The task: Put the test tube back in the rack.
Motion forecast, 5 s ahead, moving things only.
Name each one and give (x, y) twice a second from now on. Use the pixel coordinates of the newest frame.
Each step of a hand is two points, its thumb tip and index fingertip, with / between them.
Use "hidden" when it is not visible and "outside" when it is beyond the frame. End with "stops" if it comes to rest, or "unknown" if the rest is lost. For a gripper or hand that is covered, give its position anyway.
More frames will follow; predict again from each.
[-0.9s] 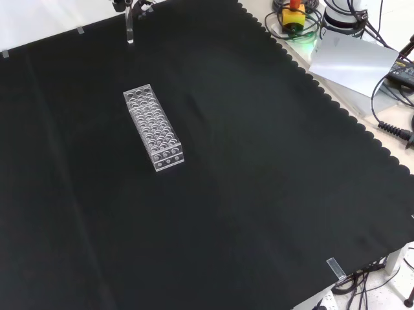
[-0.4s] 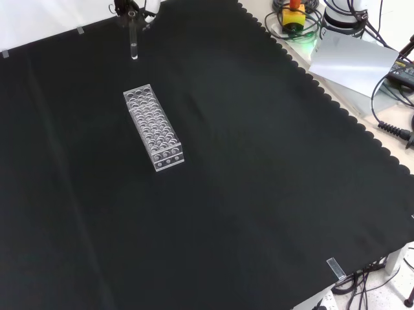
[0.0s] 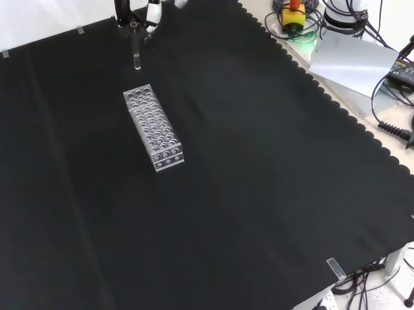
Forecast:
clear glass test tube: (136, 46) (136, 58) (140, 62) (145, 65) (148, 68) (146, 68) (143, 68) (144, 69) (144, 70) stops
black and white robot hand: (129, 33)/(140, 33) (129, 45)/(140, 44) (132, 49)/(143, 48) (136, 52)/(147, 51) (138, 56)/(149, 54) (136, 56)/(148, 54) (134, 56)/(145, 54) (135, 57)/(146, 56) (136, 58)/(147, 57) stops

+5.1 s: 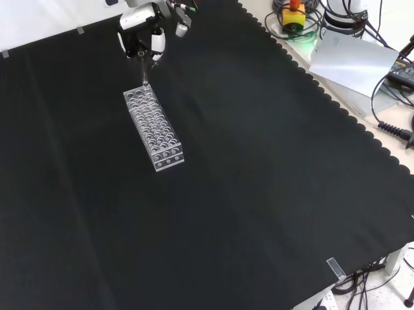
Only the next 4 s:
clear glass test tube: (144, 72) (144, 80) (142, 80) (140, 79) (138, 78) (140, 82) (142, 86) stops
black and white robot hand: (136, 61)/(147, 61) (135, 69)/(146, 69) (133, 71)/(144, 69) (130, 69)/(140, 68) (128, 67)/(139, 66) (131, 72)/(142, 71) (134, 76)/(145, 74) (137, 77)/(148, 77) (119, 72)/(145, 75)

